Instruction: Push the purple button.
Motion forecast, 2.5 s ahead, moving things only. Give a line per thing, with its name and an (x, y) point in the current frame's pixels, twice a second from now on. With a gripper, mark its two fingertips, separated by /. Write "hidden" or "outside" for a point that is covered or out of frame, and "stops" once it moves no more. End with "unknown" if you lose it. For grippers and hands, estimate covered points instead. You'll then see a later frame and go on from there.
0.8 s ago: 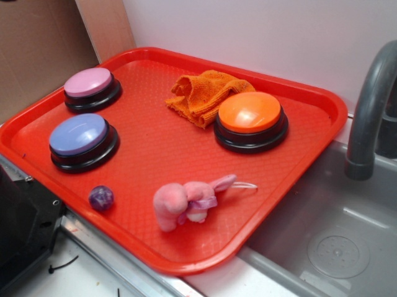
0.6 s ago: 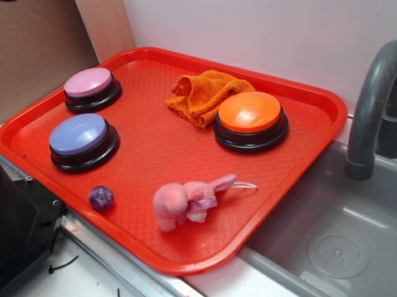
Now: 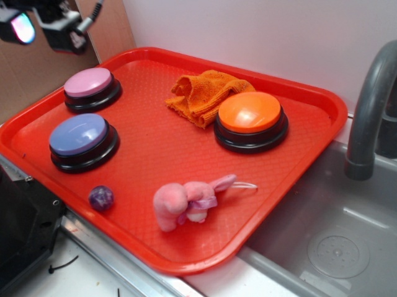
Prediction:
robot's right gripper: (36, 44)/(79, 50) (50, 97)/(95, 101) (59, 118)/(101, 122) (68, 121)/(108, 127) (50, 92)/(90, 98) (43, 73)/(83, 80)

